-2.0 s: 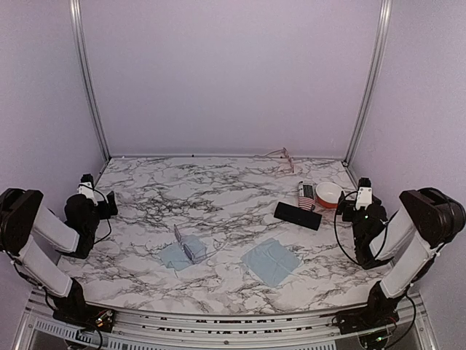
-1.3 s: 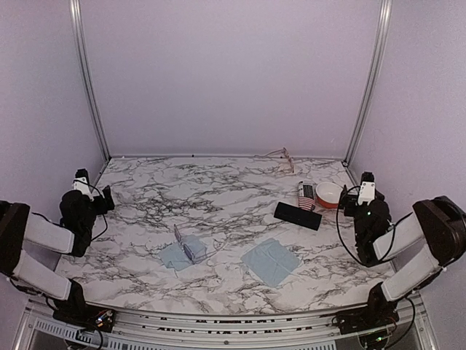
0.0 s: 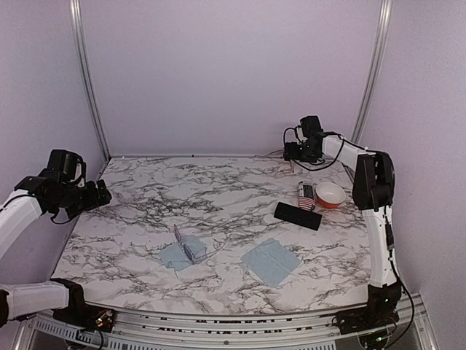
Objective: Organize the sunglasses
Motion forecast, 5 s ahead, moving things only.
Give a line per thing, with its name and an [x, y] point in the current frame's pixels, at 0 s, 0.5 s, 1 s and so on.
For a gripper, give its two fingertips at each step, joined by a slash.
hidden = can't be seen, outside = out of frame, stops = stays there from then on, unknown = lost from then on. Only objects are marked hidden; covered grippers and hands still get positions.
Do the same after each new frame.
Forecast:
pink translucent sunglasses: [281, 160] [281, 160] [281, 160] [281, 160] [281, 156] [270, 149] [245, 161] [235, 202] [226, 209] stops
robot's left gripper: [85, 207]/[110, 196] [87, 209]/[112, 199] [87, 208]/[112, 198] [87, 208]/[112, 198] [87, 207]/[112, 197] [87, 207]/[112, 197] [96, 211]/[121, 202] [108, 217]/[132, 211] stops
robot's right gripper: [284, 157]/[303, 158] [285, 160]/[298, 163] [287, 163]/[294, 165] [289, 163]/[293, 164] [291, 164]/[291, 164] [285, 155]/[285, 155] [262, 167]/[263, 167] [258, 201]/[259, 201] [242, 209]/[242, 208] [227, 215]/[242, 206] [274, 189]/[293, 181]

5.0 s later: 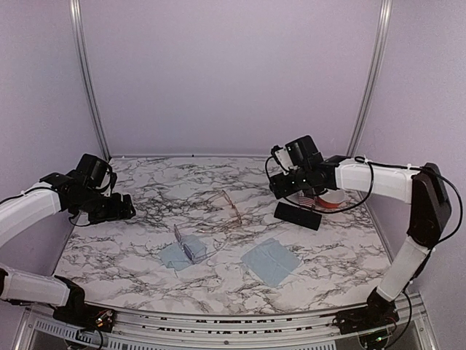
black glasses case: [298, 216] [298, 216] [297, 216] [291, 217] [285, 218] [285, 218] [285, 217] [265, 182] [244, 163] [215, 148] [190, 146]
robot's left gripper: [110, 217]/[135, 213] [110, 217]/[135, 213] [111, 217]/[136, 213] [111, 217]/[136, 213] [112, 217]/[138, 214] [112, 217]/[137, 214] [112, 217]/[137, 214] [105, 201]/[132, 197] [138, 153]/[163, 146] [165, 142]/[175, 138] [165, 135]/[169, 132]
robot's right gripper: [270, 188]/[288, 180] [294, 207]/[318, 203] [293, 215]/[315, 211] [283, 221]/[303, 218] [280, 230]/[303, 225] [275, 226]/[298, 225] [278, 227]/[293, 225] [264, 195]/[278, 193] [247, 176]/[259, 173] [214, 168]/[222, 161] [186, 170]/[199, 161]

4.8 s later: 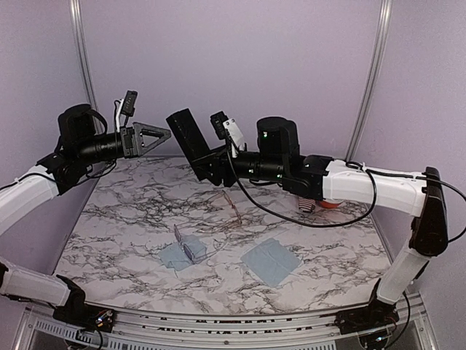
black glasses case: [191, 144] [187, 150] [185, 153] [183, 153] [182, 152] [182, 153] [182, 157] [180, 162] [178, 166] stops
robot's left gripper: [165, 137]/[170, 134] [164, 137]/[168, 134] [164, 136]/[167, 134] [164, 136]/[167, 134] [164, 136]/[167, 134] [164, 136]/[166, 134] [165, 139]/[167, 138] [164, 145]/[167, 144] [163, 147]/[167, 146] [164, 150]/[167, 150] [164, 151]/[167, 150]
robot's right gripper: [193, 165]/[204, 157] [186, 174]/[199, 164] [184, 174]/[197, 164] [182, 175]/[195, 165] [181, 175]/[194, 165] [181, 175]/[194, 164] [175, 183]/[197, 160] [167, 155]/[194, 135] [168, 168]/[190, 150] [169, 168]/[188, 153] [170, 174]/[186, 161]

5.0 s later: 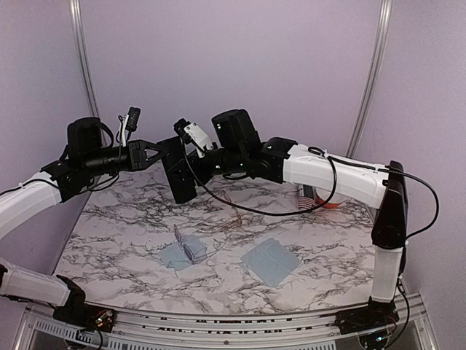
robot's right gripper: [170, 174]/[187, 162] [174, 172]/[187, 163] [174, 172]/[188, 162] [170, 170]/[185, 160] [171, 171]/[183, 163] [173, 170]/[183, 163] [175, 169]/[184, 163] [178, 170]/[188, 161] [183, 168]/[195, 159] [189, 165]/[201, 156] [195, 166]/[209, 157]

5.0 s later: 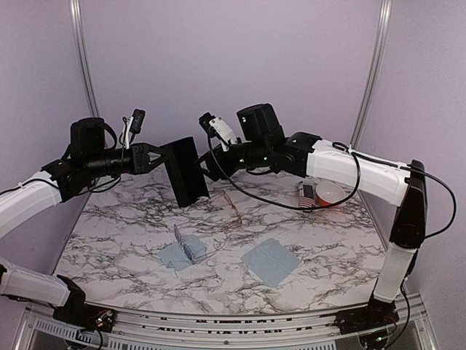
black glasses case: [185, 171] [188, 172] [191, 173] [197, 171] [208, 176] [233, 189] [255, 203] [270, 211] [268, 208] [266, 212] [265, 216]
robot's left gripper: [166, 155]/[170, 154] [167, 155]/[171, 155] [169, 155]/[172, 155] [173, 151]/[175, 151] [174, 152]/[179, 152] [169, 154]/[180, 154] [170, 158]/[183, 158] [173, 161]/[187, 162] stops
robot's right gripper: [196, 166]/[209, 157] [200, 168]/[205, 165] [203, 174]/[204, 173] [208, 172]/[209, 171] [217, 175]/[217, 175] [244, 191]/[244, 191] [274, 211]/[274, 210] [284, 218]/[285, 218] [280, 213]/[280, 213] [275, 215]/[276, 215] [274, 212]/[279, 214]

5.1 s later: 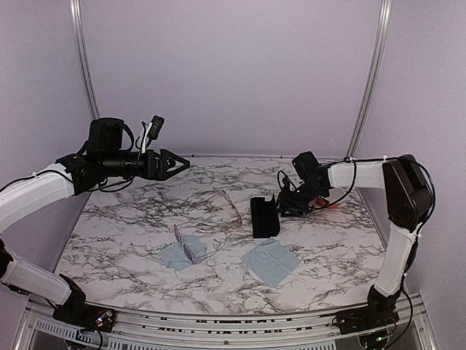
robot's left gripper: [175, 164]/[189, 165] [175, 166]/[190, 167] [181, 171]/[195, 173] [203, 190]/[216, 197] [226, 244]/[235, 251] [216, 242]/[225, 251] [204, 233]/[213, 242] [203, 233]/[212, 243] [208, 241]/[215, 252] [236, 266]/[236, 279] [222, 262]/[223, 275]
robot's right gripper: [273, 211]/[281, 214] [270, 208]/[281, 212] [274, 192]/[285, 194] [287, 207]/[296, 208] [291, 226]/[300, 227] [261, 274]/[268, 269] [264, 288]/[270, 284] [268, 284]/[269, 284] [274, 288]/[274, 288] [291, 298]/[292, 297] [267, 289]/[277, 281]

